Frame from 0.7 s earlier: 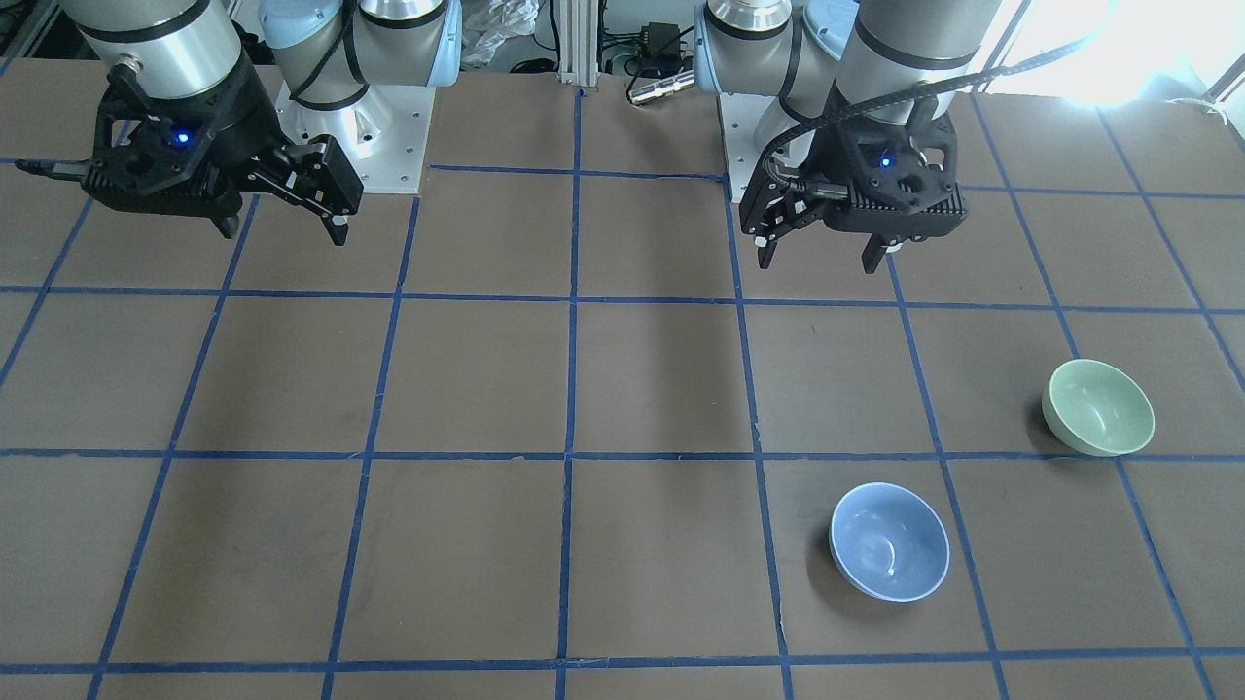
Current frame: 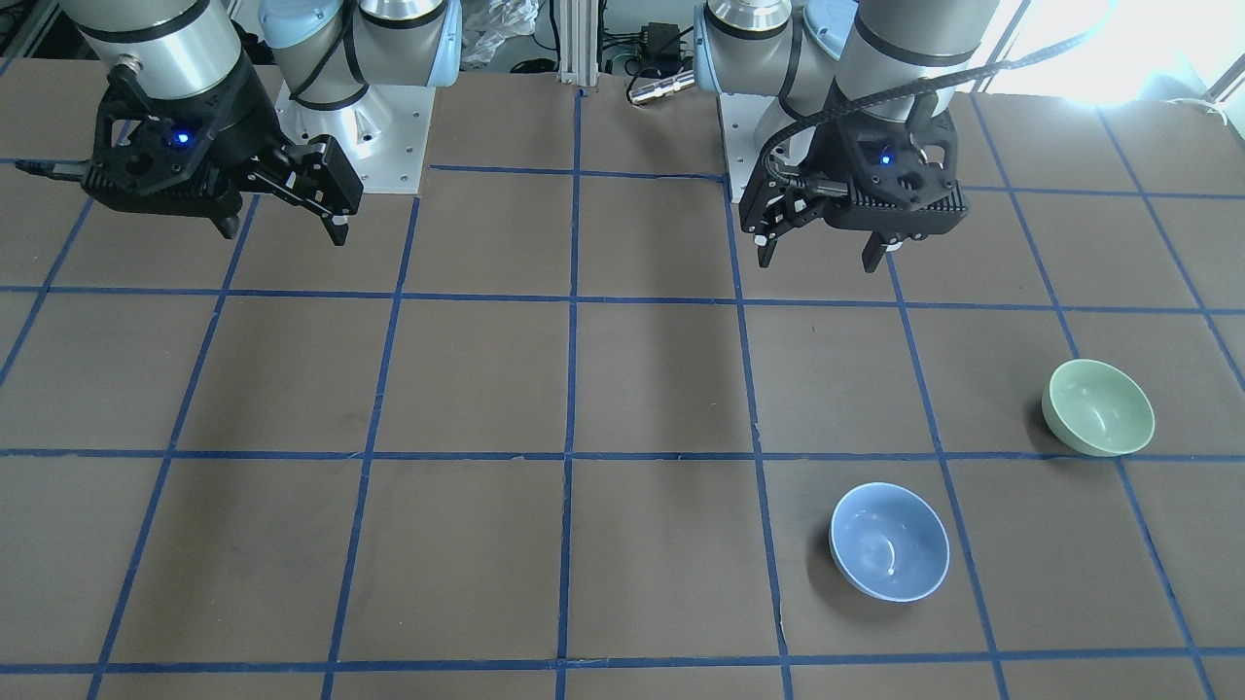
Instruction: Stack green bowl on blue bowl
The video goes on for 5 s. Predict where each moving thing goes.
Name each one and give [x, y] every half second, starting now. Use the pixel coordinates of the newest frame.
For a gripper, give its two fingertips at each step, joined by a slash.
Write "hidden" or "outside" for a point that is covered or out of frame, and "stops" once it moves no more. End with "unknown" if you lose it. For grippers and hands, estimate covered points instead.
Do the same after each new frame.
green bowl: [1099, 408] [1099, 408] [1099, 408] [1099, 408] [1099, 408] [1099, 408] [1099, 408] [1100, 405] [1100, 402] [1094, 402] [1012, 448]
robot's left gripper: [860, 268]/[765, 264] [865, 270]/[770, 266] [929, 284]/[834, 280] [1080, 307]/[996, 304] [1175, 333]/[1100, 329] [1223, 371]/[1154, 374] [1197, 403]/[1133, 404] [1168, 416]/[1115, 411] [1134, 418]/[1125, 417] [1140, 409]/[1137, 408] [1071, 445]/[1067, 445]

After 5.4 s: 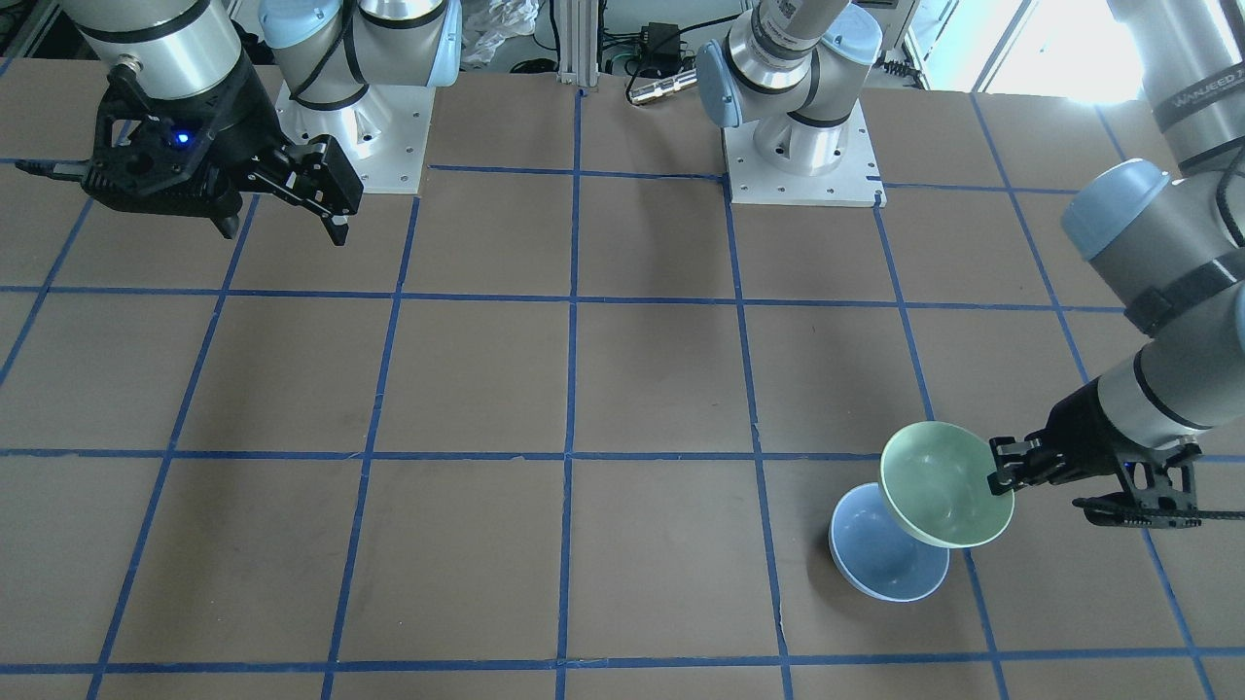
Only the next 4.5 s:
green bowl: [945, 484] [933, 531] [917, 544] [906, 539] stops
robot's left gripper: [998, 486]/[994, 486] [981, 529]/[978, 530] [967, 540]/[964, 540] [957, 534]/[953, 534] [973, 526]/[933, 528] [996, 485]/[919, 487] [943, 371]/[854, 377] [911, 272]/[816, 274] [899, 245]/[805, 246] [902, 245]/[808, 246]

